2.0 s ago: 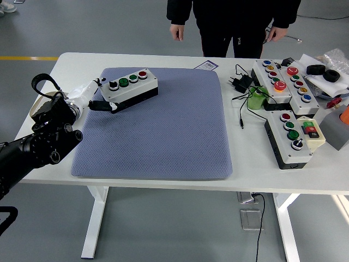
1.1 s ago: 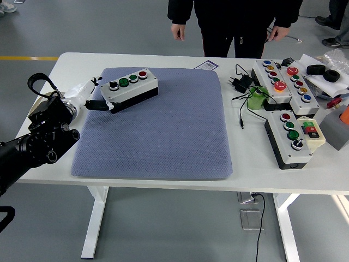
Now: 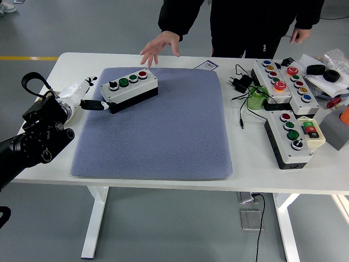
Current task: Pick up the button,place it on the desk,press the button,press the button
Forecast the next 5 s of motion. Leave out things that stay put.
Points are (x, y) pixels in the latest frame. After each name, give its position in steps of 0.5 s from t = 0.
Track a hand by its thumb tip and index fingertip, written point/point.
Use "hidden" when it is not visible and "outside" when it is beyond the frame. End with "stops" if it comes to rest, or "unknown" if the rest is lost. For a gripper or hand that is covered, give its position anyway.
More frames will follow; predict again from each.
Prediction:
grey four-button control box: (129, 91) (129, 94) (123, 102) (122, 102) (122, 102) (124, 102) (124, 103) (125, 104) (128, 104) (139, 105) (160, 111)
white and black robot hand: (116, 105)/(97, 78) (116, 109)/(98, 82) (118, 112)/(100, 85) (119, 110)/(102, 83) (123, 110)/(107, 83) (122, 113)/(111, 85) (121, 115)/(112, 89) (121, 115)/(113, 90) (126, 115)/(117, 91) (136, 116)/(130, 90) (153, 123)/(153, 93)
human hand (person's right) on the left: (178, 56)/(156, 64) (160, 91)/(128, 78) (154, 100)/(123, 86) (152, 92)/(129, 83) (201, 50)/(194, 51) (197, 16)/(187, 19) outside (154, 4)/(153, 8) (167, 11)/(164, 14) (154, 7)/(148, 11) (147, 2)/(143, 6)
human hand (person's left) on the right: (291, 43)/(297, 43) (269, 48)/(274, 47) (266, 52)/(272, 51) (272, 50)/(278, 49) (286, 52)/(292, 52) (263, 45)/(268, 49) (198, 29)/(205, 36) (194, 31)/(200, 35) outside (139, 1)/(143, 4) outside

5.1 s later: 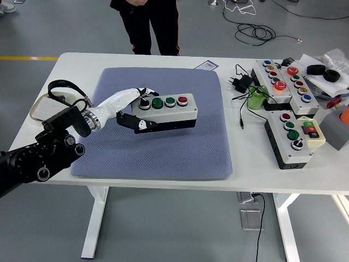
grey four-button control box: (164, 113) (171, 120) (170, 127) (167, 132) stops
white and black robot hand: (157, 124)/(159, 94) (162, 132)/(166, 102) (162, 138)/(167, 109) (159, 144)/(165, 114) (158, 145)/(165, 115) (158, 144)/(165, 112) (157, 133)/(157, 91) (150, 91)/(142, 46) (145, 112)/(155, 97) (159, 117)/(171, 102) (164, 125)/(177, 113)

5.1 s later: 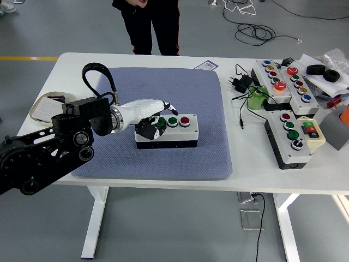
white and black robot hand: (165, 126)/(178, 115) (165, 130)/(176, 119) (162, 134)/(174, 121) (165, 129)/(178, 115) (171, 125)/(183, 111) (177, 131)/(189, 117) (175, 133)/(186, 120) (172, 134)/(183, 120) (172, 118)/(181, 100) (162, 66)/(163, 47) (96, 9)/(102, 13)
human hand (person's right) on the left: (147, 3)/(143, 7) (148, 3)/(144, 7) (156, 2)/(154, 6) (169, 1)/(165, 4) (177, 7)/(171, 9) (170, 33)/(166, 37) (210, 41)/(207, 44) (248, 36)/(249, 41) (257, 20)/(257, 26) outside outside

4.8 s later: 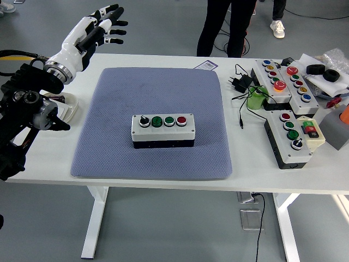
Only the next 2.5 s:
white and black robot hand: (122, 9)/(117, 6) (58, 10)/(78, 23) (88, 43)/(85, 45) (102, 64)/(93, 52) (71, 48)/(75, 47) (42, 37)/(62, 46)

